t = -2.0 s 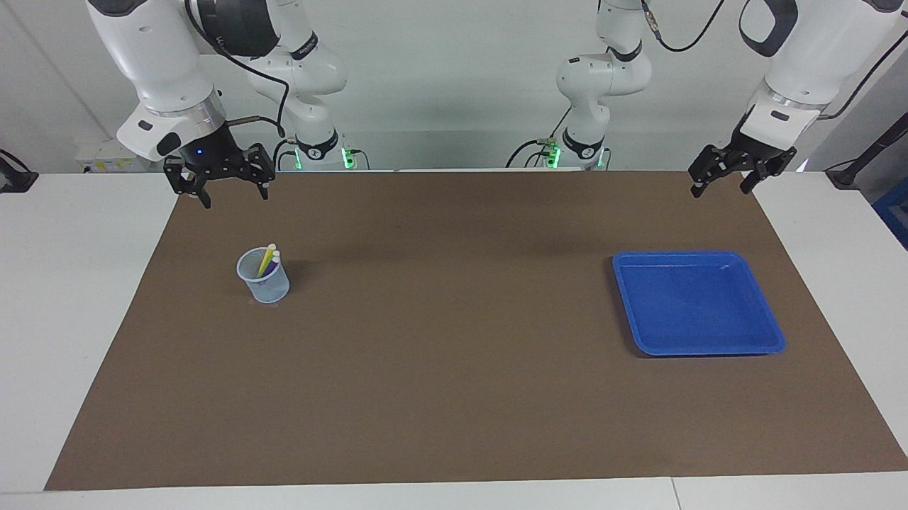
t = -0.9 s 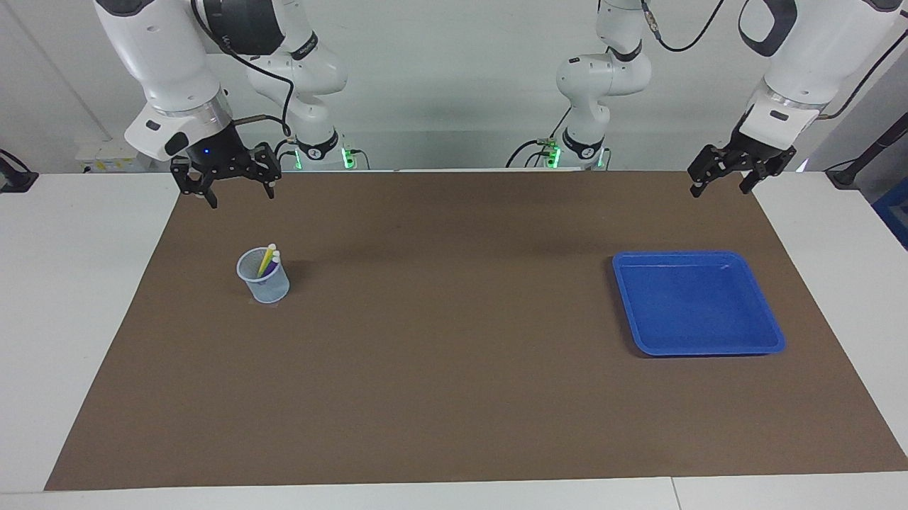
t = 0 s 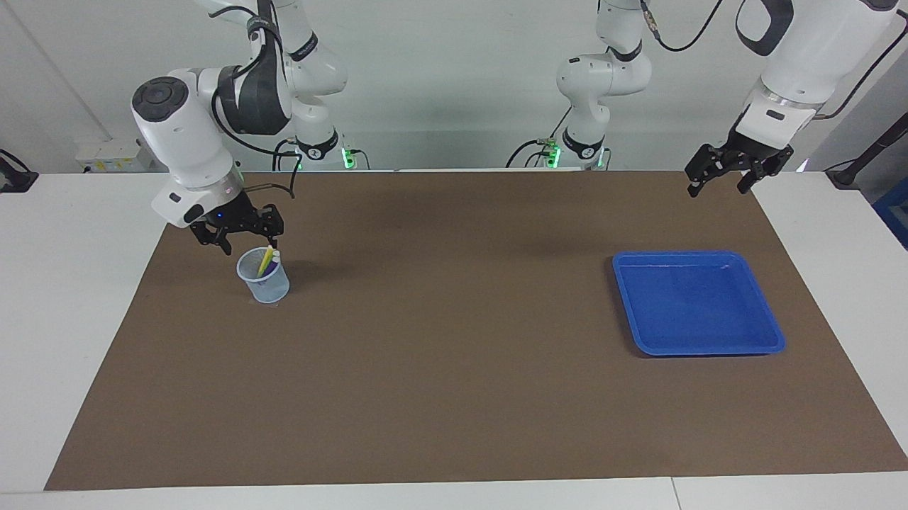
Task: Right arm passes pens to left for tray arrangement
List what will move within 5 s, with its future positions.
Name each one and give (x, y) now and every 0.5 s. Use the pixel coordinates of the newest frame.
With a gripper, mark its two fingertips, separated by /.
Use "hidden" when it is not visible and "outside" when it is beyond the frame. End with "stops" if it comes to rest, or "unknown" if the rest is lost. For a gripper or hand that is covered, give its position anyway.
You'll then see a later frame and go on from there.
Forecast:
purple pen: (268, 275) (268, 275) (268, 275) (268, 275) (268, 273) (264, 255) (271, 225) (318, 214) (407, 217) (464, 193) (480, 179)
robot's left gripper: (695, 193)/(741, 189) (692, 190)/(738, 187) (675, 182)/(720, 181) (649, 175)/(681, 171) (627, 170)/(643, 158) (620, 181)/(621, 160) (604, 183)/(599, 157) (598, 181)/(588, 151) (563, 190)/(552, 158) (524, 188)/(516, 159) (505, 197)/(496, 169)
robot's right gripper: (232, 252)/(274, 246) (258, 260)/(285, 256) (263, 261)/(288, 258) (267, 266)/(287, 263) (270, 264)/(281, 262) (259, 239)/(268, 237) (241, 199)/(251, 197) (309, 195)/(317, 191) (394, 198)/(402, 194) (453, 172)/(461, 168) (467, 161)/(475, 156)

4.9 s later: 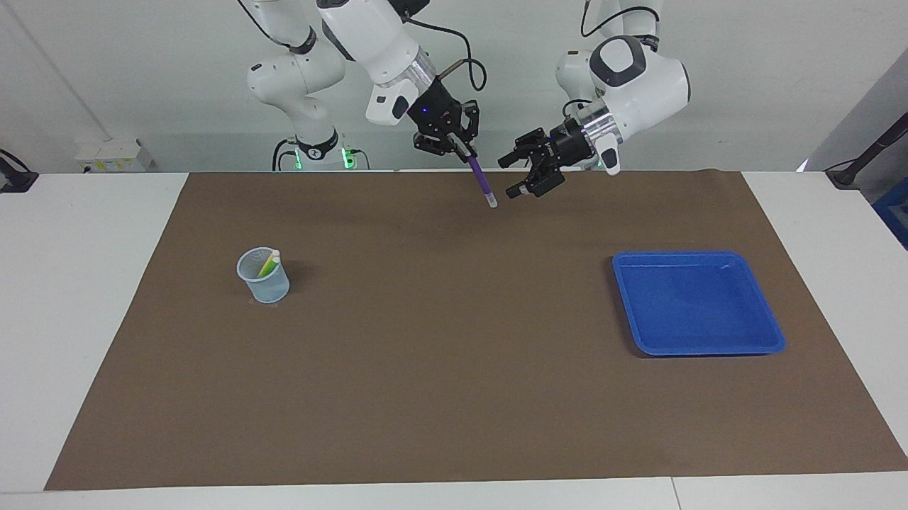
purple pen: (480, 178) (480, 180) (480, 180) (481, 182) (479, 181) (480, 181) (482, 184) (506, 176) (555, 162) (599, 160) (634, 167)
robot's left gripper: (507, 195)/(498, 167) (492, 201)/(482, 173) (486, 200)/(478, 177) (481, 196)/(476, 184) (477, 192)/(475, 186) (478, 192)/(477, 187) (481, 193)/(479, 187) (506, 185)/(506, 180) (553, 167)/(556, 164) (596, 164)/(602, 163) (627, 169)/(634, 169)
robot's right gripper: (467, 160)/(475, 156) (467, 161)/(475, 157) (467, 161)/(475, 156) (467, 161)/(475, 157) (466, 164)/(473, 160) (461, 166)/(477, 157) (416, 182)/(458, 163) (357, 200)/(400, 183) (299, 228)/(340, 212) (257, 240)/(296, 232) (260, 249)/(295, 248)

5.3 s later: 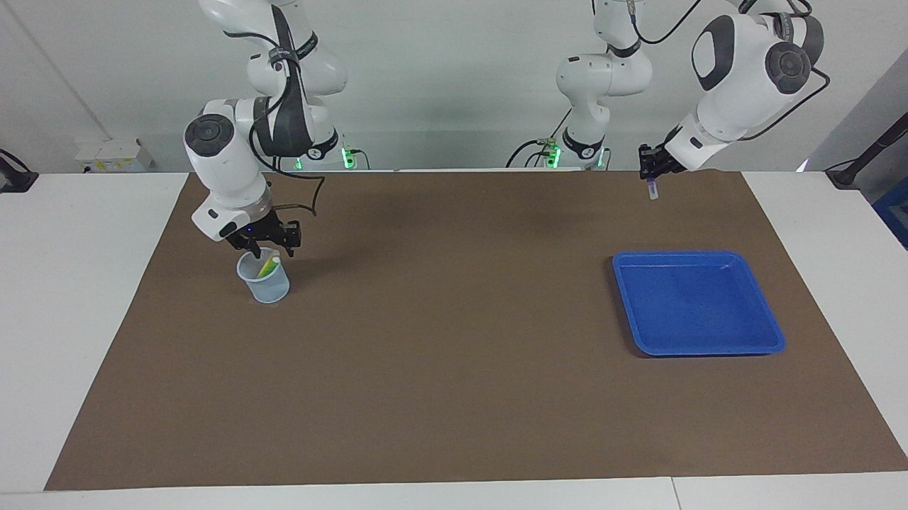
purple pen: (650, 173) (655, 203) (656, 240) (648, 272) (645, 288) stops
green pen: (265, 272) (265, 272) (265, 272) (265, 270) (259, 256) (276, 223) (339, 203) (417, 197) (474, 193) (505, 182) (510, 181)
robot's left gripper: (643, 175)/(651, 175) (652, 208)/(659, 208) (650, 249)/(657, 249) (643, 283)/(650, 283) (642, 294)/(649, 294) (637, 296)/(658, 295) (635, 289)/(665, 288) (635, 263)/(663, 258) (619, 229)/(634, 213) (586, 209)/(591, 185) (557, 208)/(560, 183)
robot's right gripper: (261, 256)/(291, 255) (262, 263)/(291, 261) (267, 264)/(286, 263) (264, 261)/(276, 260) (250, 245)/(258, 244) (249, 198)/(258, 196) (318, 186)/(327, 182) (400, 178)/(408, 175) (465, 174)/(473, 172) (496, 160)/(504, 157) (498, 162)/(506, 159)

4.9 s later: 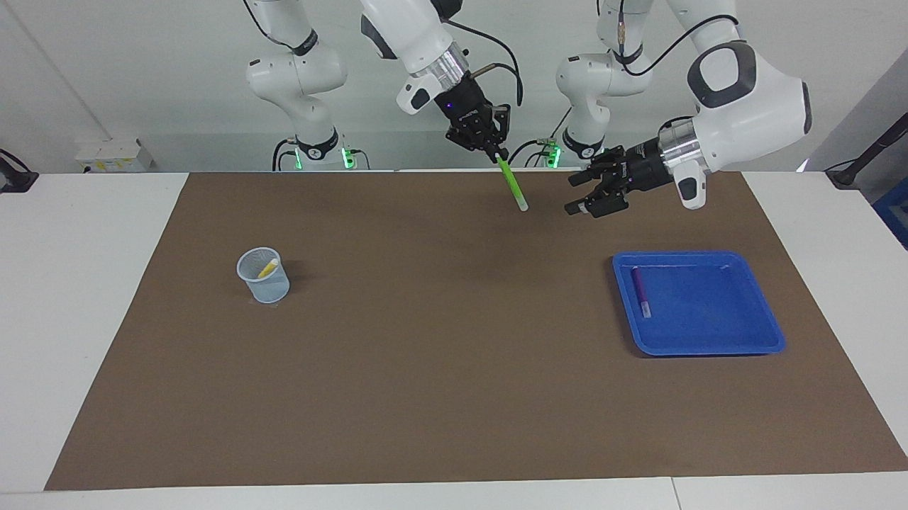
green pen: (511, 181) (509, 181) (509, 182) (508, 183) (506, 186) (504, 186) (504, 186) (503, 184) (511, 185) (542, 182) (585, 179)
robot's left gripper: (564, 210)/(567, 184) (533, 207)/(534, 181) (518, 207)/(520, 183) (510, 203)/(512, 185) (509, 200)/(510, 188) (505, 195)/(505, 190) (505, 195)/(505, 190) (503, 194)/(504, 188) (507, 194)/(508, 189) (545, 186)/(546, 182) (583, 173)/(587, 171)
robot's right gripper: (499, 161)/(506, 159) (498, 162)/(505, 160) (497, 163)/(505, 161) (497, 163)/(504, 161) (496, 164)/(503, 162) (491, 167)/(498, 164) (491, 167)/(498, 164) (478, 168)/(508, 158) (442, 185)/(483, 170) (381, 209)/(422, 192) (299, 236)/(336, 213)

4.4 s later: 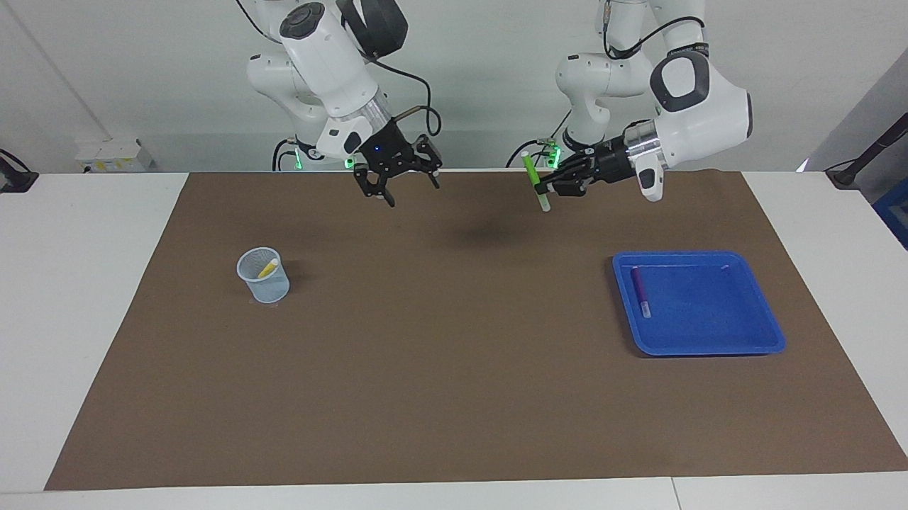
green pen: (536, 183) (580, 179) (623, 176) (673, 200) (687, 231) (689, 259) (682, 285) (681, 297) stops
yellow pen: (264, 273) (264, 273) (264, 273) (264, 273) (264, 273) (264, 273) (264, 273) (264, 272) (257, 261) (303, 216) (378, 200)
robot's left gripper: (539, 189)/(541, 184) (578, 174)/(582, 171) (623, 183)/(630, 183) (670, 202)/(679, 203) (685, 235)/(693, 236) (686, 267)/(694, 267) (680, 296)/(688, 296) (679, 303)/(688, 303) (671, 297)/(695, 296) (674, 280)/(697, 277) (648, 253)/(663, 242)
robot's right gripper: (391, 206)/(432, 189) (309, 232)/(346, 211) (281, 256)/(302, 225) (270, 276)/(282, 249) (273, 275)/(282, 255) (271, 276)/(280, 256) (271, 275)/(279, 258) (274, 269)/(276, 263) (257, 255)/(262, 249) (296, 220)/(303, 215) (382, 196)/(389, 193)

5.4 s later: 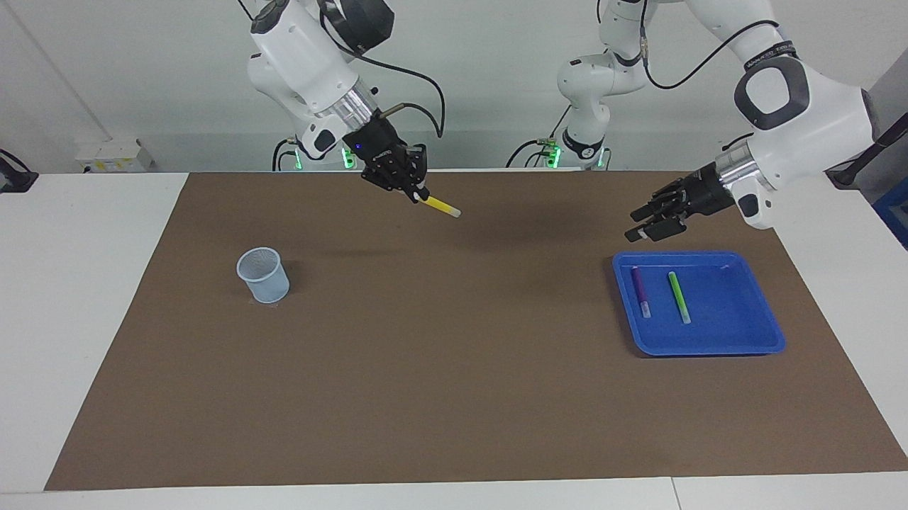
yellow pen: (437, 204) (488, 203) (501, 200) stops
robot's left gripper: (628, 237)/(632, 217) (586, 223)/(587, 195) (542, 217)/(542, 189) (499, 213)/(499, 186) (490, 205)/(490, 182) (491, 204)/(491, 184) (492, 203)/(491, 185) (486, 212)/(483, 194) (488, 211)/(486, 200) stops
robot's right gripper: (421, 201)/(428, 199) (470, 197)/(476, 196) (484, 192)/(490, 191) (484, 193)/(490, 191) (483, 194)/(489, 193) (481, 196)/(487, 194) (480, 198)/(486, 196) (480, 198)/(486, 197) (481, 197)/(487, 196) (482, 196)/(489, 194) (463, 201)/(486, 196)

